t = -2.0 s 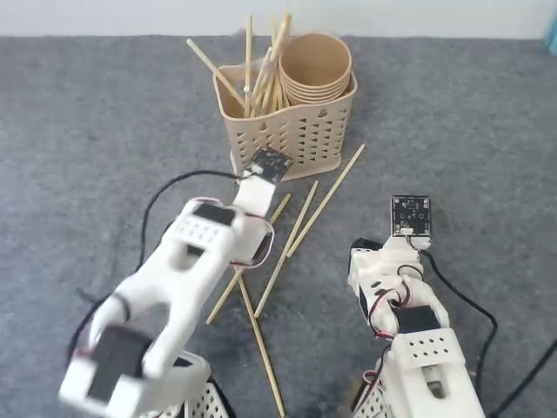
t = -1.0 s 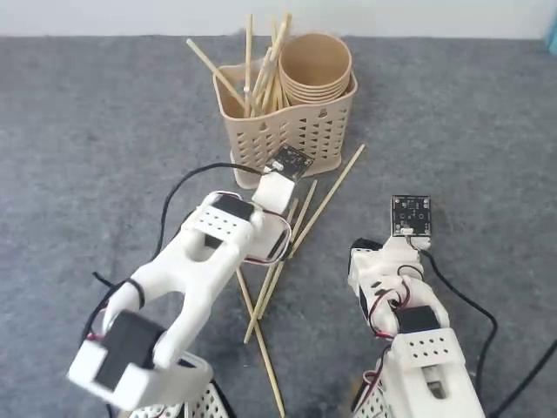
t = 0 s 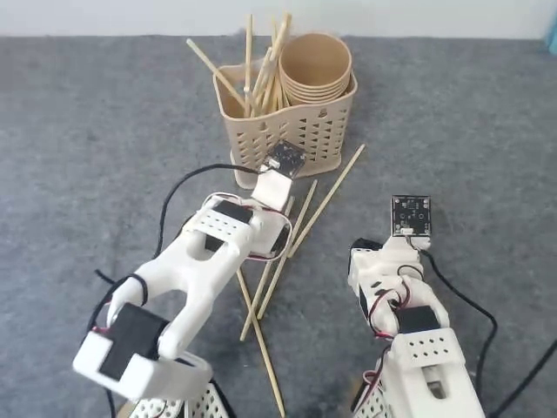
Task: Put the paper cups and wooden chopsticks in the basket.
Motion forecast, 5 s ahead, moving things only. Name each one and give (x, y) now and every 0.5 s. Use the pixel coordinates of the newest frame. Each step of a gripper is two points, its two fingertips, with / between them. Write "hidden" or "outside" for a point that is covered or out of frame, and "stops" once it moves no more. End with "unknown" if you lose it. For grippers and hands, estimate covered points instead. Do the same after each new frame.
wooden chopstick: (267, 268) (269, 269) (269, 269) (261, 270) (252, 271) stops
wooden chopstick: (286, 249) (286, 249) (286, 249) (280, 259) (273, 268) (272, 270) (269, 270) (266, 269) (263, 268) (239, 237) (202, 186)
wooden chopstick: (326, 200) (326, 200) (326, 200) (327, 201) (328, 201) (329, 202) (331, 203) (334, 205) (336, 207) stops
wooden chopstick: (259, 340) (259, 340) (259, 340) (252, 340) (244, 340) stops
left gripper: (254, 246)/(278, 255) (256, 244)/(279, 253) (264, 246)/(286, 256) (270, 250)/(286, 258) (276, 254)/(285, 260) (278, 255)/(284, 260) (276, 256)/(281, 260) (272, 257)/(277, 261) (267, 257)/(273, 262) (241, 231)/(249, 233) (201, 187)/(210, 185)
right gripper: (355, 241)/(361, 239) (355, 241)/(361, 239) (355, 241)/(361, 239) (355, 241)/(361, 239) (355, 241)/(361, 239) (355, 241)/(361, 239) (355, 241)/(361, 239) (355, 241)/(361, 239) (355, 241)/(361, 239) (352, 236)/(359, 233) (348, 227)/(356, 224)

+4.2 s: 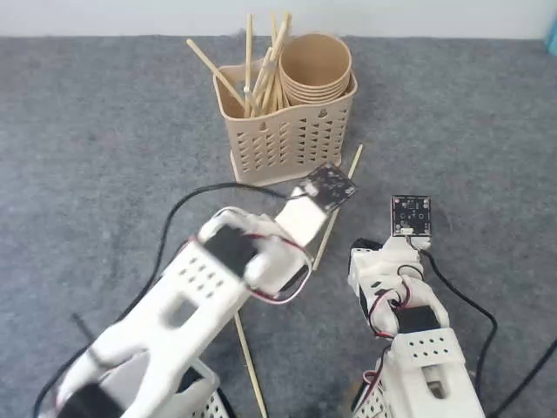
wooden chopstick: (261, 268) (224, 217) (195, 175) stops
wooden chopstick: (338, 207) (338, 207) (338, 207) (338, 208) (340, 209) (339, 208) (339, 208) (340, 207) (341, 212) (347, 221) (346, 220)
left gripper: (265, 258)/(272, 262) (225, 213)/(233, 214) (193, 176)/(202, 175) (190, 172)/(200, 170) (190, 172)/(200, 170) (190, 174)/(201, 172) stops
right gripper: (355, 241)/(361, 239) (351, 232)/(358, 229) (345, 222)/(355, 220) (335, 210)/(353, 212) (337, 201)/(357, 206) (341, 201)/(361, 206) (346, 199)/(366, 203) (347, 194)/(367, 198) (349, 193)/(366, 197) (359, 188)/(372, 191) (366, 183)/(385, 186)

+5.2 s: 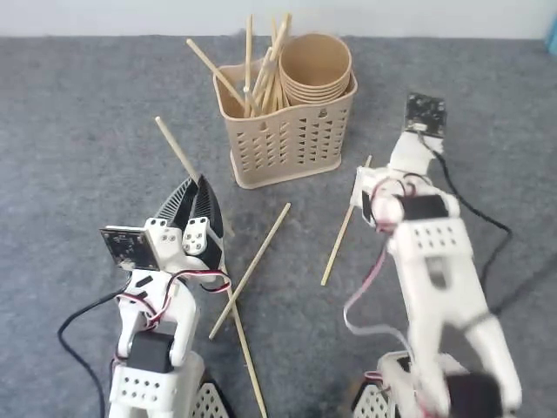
wooden chopstick: (346, 220) (346, 220) (345, 216) (350, 221) (358, 181) (330, 150) (314, 100) (288, 54) (286, 79) (290, 102) (291, 105)
right gripper: (366, 186)/(387, 189) (354, 179)/(376, 182) (355, 175)/(367, 177) (357, 171)/(365, 172) (367, 127)/(374, 127) (325, 101)/(336, 99) (311, 65)/(323, 64) (278, 11)/(291, 11) (284, 3)/(306, 0) (309, 29)/(323, 26) (383, 157)/(392, 155)

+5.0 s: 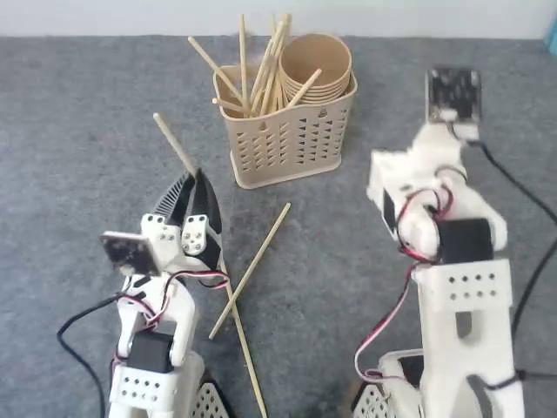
wooden chopstick: (250, 271) (250, 271) (250, 271) (250, 271) (250, 271) (250, 271) (250, 271) (248, 268) (244, 265) (254, 270) (262, 273)
wooden chopstick: (192, 171) (145, 147) (139, 52) (198, 68) (220, 77) stops
wooden chopstick: (243, 340) (243, 340) (243, 340) (243, 340) (243, 340) (243, 340) (243, 340) (225, 339) (211, 334) (208, 299) (203, 241)
left gripper: (190, 171)/(199, 168) (153, 141)/(164, 139) (138, 47)/(151, 44) (188, 30)/(215, 26) (195, 82)/(229, 77) (173, 180)/(208, 174) (186, 239)/(220, 239) (207, 267)/(226, 268) (212, 268)/(220, 268) (204, 235)/(213, 235) (184, 192)/(195, 190)
right gripper: (383, 157)/(392, 155) (382, 216)/(389, 213) (385, 210)/(391, 207) (385, 211)/(391, 208) (385, 211)/(391, 208) (385, 211)/(391, 208) (385, 211)/(391, 208) (385, 211)/(391, 208) (385, 211)/(391, 208) (381, 215)/(387, 213) (364, 225)/(370, 222)

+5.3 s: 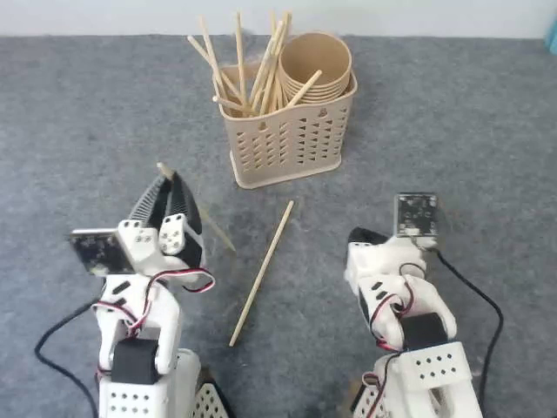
wooden chopstick: (262, 273) (262, 273) (264, 276) (267, 278) (269, 280) (294, 268) (309, 215) (317, 138) (301, 52) (280, 54) (271, 78)
wooden chopstick: (197, 207) (188, 208) (183, 209) (178, 210) (173, 212) stops
left gripper: (165, 174)/(176, 172) (154, 176)/(164, 172) (145, 178)/(155, 174) (137, 181)/(146, 176) (128, 183)/(138, 179) stops
right gripper: (352, 231)/(359, 228) (315, 207)/(322, 205) (304, 212)/(311, 210) (293, 216)/(301, 216) (282, 220)/(290, 221) (294, 195)/(302, 195) (305, 146)/(315, 145) (321, 78)/(332, 76) (311, 5)/(323, 4) (287, 0)/(313, 0) (298, 20)/(333, 18)

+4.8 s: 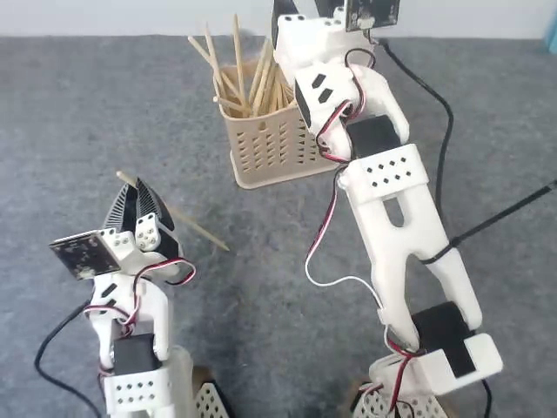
wooden chopstick: (272, 70) (269, 87) (272, 91) (285, 104) stops
wooden chopstick: (173, 212) (171, 212) (158, 207) (142, 167) (140, 84) (193, 41) (229, 72) (244, 76) stops
left gripper: (127, 182)/(138, 178) (124, 182)/(135, 178) (110, 178)/(119, 174) (94, 143)/(105, 138) (93, 61)/(107, 57) (146, 0)/(165, 0) (166, 23)/(188, 23) (153, 90)/(169, 89) (153, 181)/(160, 181) (163, 226)/(170, 225) (162, 266)/(169, 266)
right gripper: (280, 0)/(319, 0) (330, 61)/(357, 57) (383, 155)/(393, 153) (382, 209)/(387, 206) (383, 211)/(388, 208) (383, 211)/(388, 208) (382, 212)/(388, 209) (381, 218)/(386, 215) (380, 239)/(386, 236) (388, 264)/(395, 262) (398, 289)/(405, 287)

